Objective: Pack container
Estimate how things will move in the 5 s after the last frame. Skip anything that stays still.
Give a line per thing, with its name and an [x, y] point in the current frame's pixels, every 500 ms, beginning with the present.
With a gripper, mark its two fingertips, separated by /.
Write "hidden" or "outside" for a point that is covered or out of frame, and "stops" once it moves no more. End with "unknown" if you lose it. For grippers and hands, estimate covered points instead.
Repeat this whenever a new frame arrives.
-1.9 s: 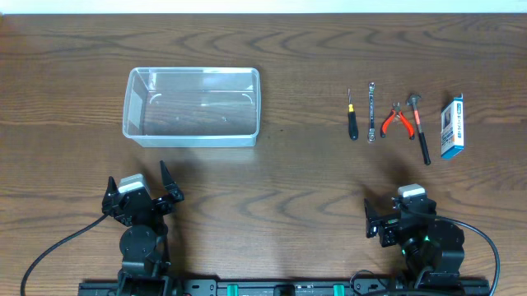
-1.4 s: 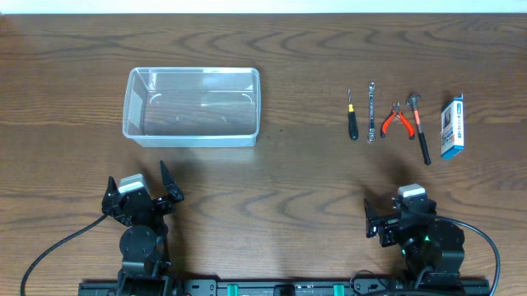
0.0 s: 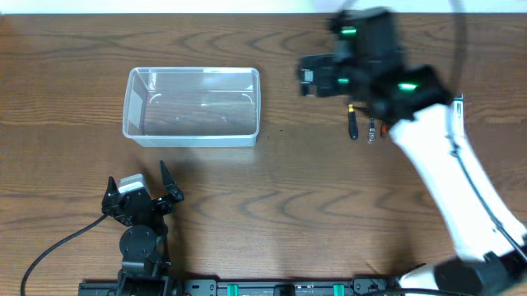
clear plastic container: [192, 107] [192, 107] [197, 108] [232, 112] [260, 112] stops
blue and white box: [452, 127] [452, 127] [452, 127] [452, 127] [452, 127] hidden [452, 127] [452, 127] [451, 130] [443, 101] [402, 97]
robot's right gripper: [291, 67]/[335, 63] [259, 87]/[291, 87] [261, 118]/[279, 117] [297, 128]/[318, 127] [312, 113]/[343, 111] [432, 44]/[483, 58] [451, 99]/[487, 115] [441, 122]/[462, 131] [448, 125]/[454, 129] [447, 102]/[451, 105] [315, 69]/[321, 69]

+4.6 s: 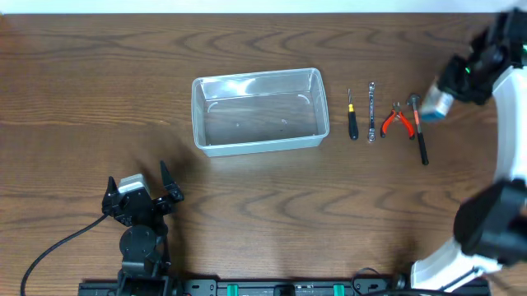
blue and white box: [441, 94] [392, 97] [343, 101] [311, 107] stops
small hammer: [419, 128] [419, 128] [419, 128] [419, 128] hidden hidden hidden [418, 128] [415, 128] [406, 121] [366, 90]
robot's right gripper: [438, 81]/[442, 83] [302, 75]/[308, 75] [309, 96]/[314, 95] [308, 104]/[313, 104] [297, 109]/[327, 107] [378, 29]/[430, 35] [416, 99]/[447, 106] [407, 108]/[427, 111] [410, 113]/[416, 114] [417, 102]/[420, 103] [324, 71]/[328, 70]

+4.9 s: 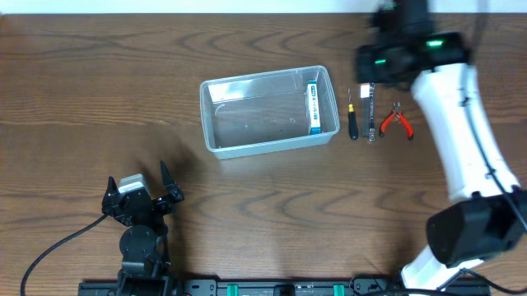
small hammer: [366, 90] hidden hidden [271, 97] [271, 108] [271, 111] [271, 111] [271, 111] [271, 111] [271, 111] hidden
red-handled pliers: [396, 122] [396, 122] [396, 122] [396, 122] [396, 122] [396, 122] [396, 122] [397, 120] [400, 120] [351, 69] [304, 81]
robot's right gripper: [351, 68]/[355, 68] [259, 84]/[260, 80] [244, 100]/[244, 97] [242, 105]/[247, 87] [379, 48]/[411, 37] [402, 115]/[423, 118] [400, 121]/[414, 123] [401, 123]/[411, 124] [406, 130]/[407, 130] [372, 59]/[373, 59] [261, 87]/[261, 86]

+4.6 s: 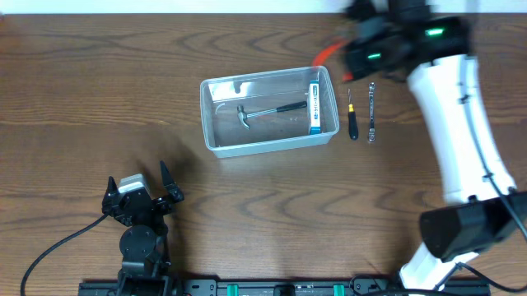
red-handled pliers: [338, 57] [295, 87] [252, 118] [235, 130] stops
silver wrench: [371, 112] [371, 112] [371, 112] [371, 112] [371, 112] [371, 112] [372, 110] [376, 101] [341, 67] [257, 105] hidden
robot's right gripper: [337, 58]/[338, 57] [259, 90]/[259, 89] [234, 123]/[232, 111] [291, 75]/[308, 56] [387, 80]/[405, 82] [366, 110]/[380, 111] [369, 116]/[375, 117] [372, 119]/[375, 119] [329, 54]/[331, 53] [249, 118]/[248, 116] [257, 123]/[257, 121]

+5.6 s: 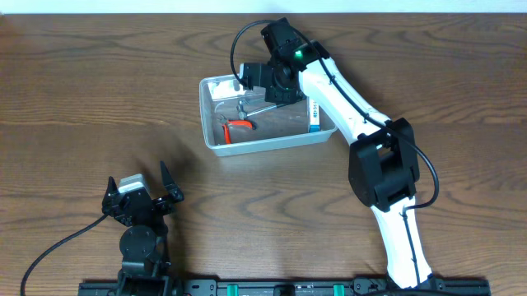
black and yellow screwdriver: hidden [352, 115] [352, 115] [352, 115] [351, 115] [357, 106] [346, 61] [253, 105] [259, 126] stops
robot's right gripper: [271, 98]/[272, 80] [297, 49]/[318, 27] [372, 96]/[391, 97] [346, 117]/[362, 118] [346, 125]/[357, 125] [350, 127]/[356, 127] [348, 40]/[355, 39] [261, 123]/[262, 118] [264, 139]/[265, 103] [256, 74]/[289, 32] [293, 84]/[340, 54]

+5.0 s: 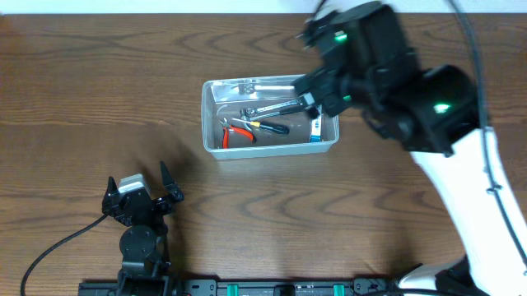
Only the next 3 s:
robot's right gripper: [293, 84]/[340, 54] [434, 57]/[503, 43] [379, 174]/[426, 161] [363, 191]/[404, 179] stops

